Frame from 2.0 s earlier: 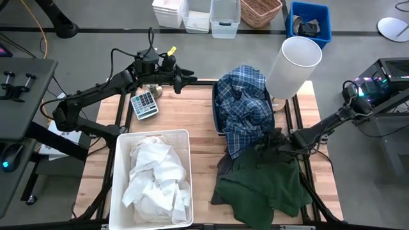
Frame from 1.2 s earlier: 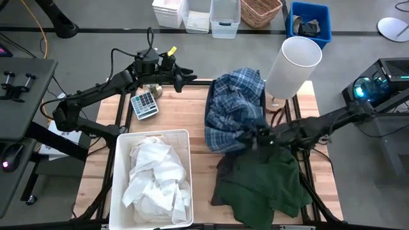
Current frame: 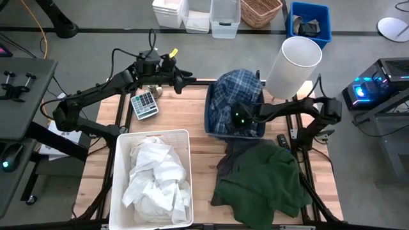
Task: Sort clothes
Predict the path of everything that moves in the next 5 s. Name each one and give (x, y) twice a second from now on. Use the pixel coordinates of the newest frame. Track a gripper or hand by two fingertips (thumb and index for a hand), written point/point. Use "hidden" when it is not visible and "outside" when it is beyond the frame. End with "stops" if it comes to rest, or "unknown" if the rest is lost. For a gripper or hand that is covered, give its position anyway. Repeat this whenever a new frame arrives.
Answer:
blue plaid shirt: (235, 103) (235, 112) (231, 112) stops
dark green garment: (263, 183) (265, 189) (265, 189) (265, 189) (265, 189) (265, 190) (266, 172) (265, 143) (260, 162) (259, 182) (258, 189)
dark gray garment: (246, 174) (246, 179) (246, 179) (246, 179) (246, 179) (246, 179) (249, 170) (250, 148) (246, 160) (246, 170) (246, 172)
dark blue basket: (235, 111) (236, 121) (233, 121) stops
right gripper: (228, 127)/(226, 119) (230, 130)/(227, 118) (226, 118)/(226, 107) (249, 140)/(245, 128) (247, 185)/(240, 172) (244, 198)/(239, 191) (259, 163)/(258, 159) (276, 120)/(275, 115) (270, 147)/(269, 140) (256, 175)/(250, 164) (252, 184)/(245, 172)

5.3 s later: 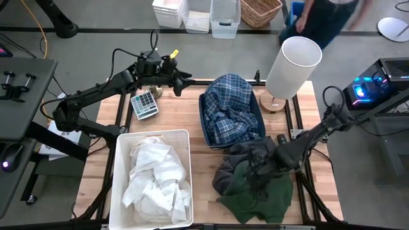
blue plaid shirt: (230, 110) (230, 110) (230, 110) (230, 110) (230, 110) (230, 110) (230, 110) (229, 114) (227, 114) (225, 105) (227, 100)
dark green garment: (258, 191) (259, 193) (265, 132) (270, 71) (236, 78) (231, 89) (230, 110) (232, 125) (230, 122) (229, 108) (229, 104)
dark gray garment: (246, 172) (248, 172) (249, 175) (251, 178) (251, 180) (251, 180) (251, 180) (252, 182) (254, 187) stops
dark blue basket: (232, 119) (232, 119) (232, 119) (232, 119) (232, 119) (232, 119) (232, 119) (232, 123) (230, 122) (229, 111) (229, 109)
left gripper: (196, 81)/(192, 75) (196, 81)/(192, 75) (196, 81)/(192, 75) (196, 81)/(192, 75) (196, 81)/(192, 75) (196, 81)/(192, 75) (196, 81)/(192, 76) (197, 82)/(194, 77) (199, 83)/(197, 77) (201, 83)/(198, 78) (202, 85)/(200, 80)
right gripper: (251, 187)/(244, 174) (246, 190)/(242, 185) (272, 130)/(270, 125) (298, 69)/(298, 65) (247, 61)/(247, 57) (238, 73)/(238, 69) (227, 111)/(227, 106) (229, 133)/(227, 129) (232, 124)/(231, 119) (231, 110)/(230, 103) (237, 112)/(235, 100)
hand on the left: (302, 29)/(298, 32) (321, 84)/(316, 86) (345, 121)/(340, 125) (369, 158)/(364, 164) outside outside outside outside outside outside outside
hand on the right: (351, 26)/(348, 30) (378, 86)/(373, 90) outside outside outside outside outside outside outside outside outside

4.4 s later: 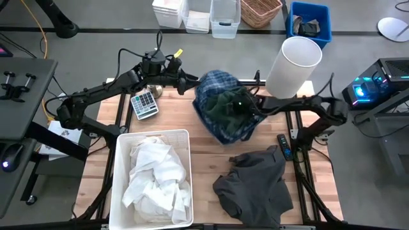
blue plaid shirt: (225, 105) (226, 101) (228, 96) (228, 95) (228, 95) (228, 95) (228, 95) (228, 95) (228, 95) (234, 101) (237, 105)
dark green garment: (229, 109) (229, 105) (230, 101) (230, 100) (230, 100) (230, 100) (230, 100) (230, 100) (230, 100) (235, 107) (238, 112)
dark gray garment: (254, 187) (254, 187) (254, 187) (254, 187) (254, 187) (250, 182) (235, 138) (229, 68) (219, 86) (227, 101) (226, 103)
dark blue basket: (229, 112) (229, 109) (229, 107) (229, 106) (229, 106) (229, 106) (229, 106) (229, 106) (229, 106) (235, 113) (238, 116)
left gripper: (201, 83)/(198, 78) (202, 85)/(200, 80) (203, 87)/(201, 81) (203, 90)/(202, 84) (203, 93)/(203, 86) (203, 91)/(203, 85) (202, 84)/(203, 75) (187, 70)/(187, 57) (151, 52)/(144, 40) (169, 74)/(173, 65) (175, 129)/(178, 121)
right gripper: (230, 109)/(229, 104) (236, 112)/(234, 101) (241, 114)/(240, 97) (244, 145)/(239, 127) (244, 183)/(236, 171) (240, 173)/(237, 169) (245, 123)/(244, 117) (248, 68)/(248, 62) (219, 89)/(219, 84) (229, 114)/(227, 108) (234, 104)/(230, 94)

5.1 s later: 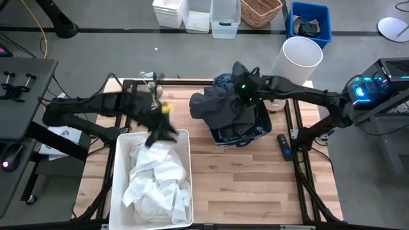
blue plaid shirt: (237, 106) (237, 107) (237, 107) (238, 111) (238, 114) stops
dark gray garment: (225, 102) (224, 103) (226, 102) (234, 110) (237, 114) stops
dark blue basket: (238, 117) (238, 117) (238, 117) (241, 123) (242, 127) stops
white plastic basket: (152, 180) (152, 180) (163, 151) (168, 131) (171, 118) stops
white clothes: (157, 181) (157, 181) (167, 155) (172, 134) (175, 120) stops
white calculator: (144, 105) (144, 105) (144, 105) (139, 103) (135, 101) stops
left gripper: (176, 141)/(178, 134) (160, 142)/(163, 137) (177, 116)/(178, 111) (179, 96)/(180, 91) (178, 84)/(178, 79) (173, 92)/(175, 88) (167, 109)/(172, 107) (161, 112)/(162, 107) (154, 115)/(152, 107) (147, 118)/(142, 107) (147, 118)/(142, 107)
right gripper: (235, 100)/(231, 89) (240, 95)/(237, 89) (235, 107)/(233, 100) (239, 135)/(237, 129) (240, 140)/(239, 134) (245, 138)/(243, 131) (253, 136)/(251, 127) (259, 134)/(256, 125) (264, 131)/(262, 124) (270, 129)/(268, 123) (268, 133)/(267, 125)

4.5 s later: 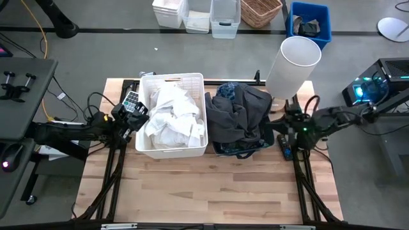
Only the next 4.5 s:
right gripper: (270, 129)/(268, 123) (268, 133)/(267, 125) (267, 136)/(266, 127) (266, 140)/(265, 129) stops

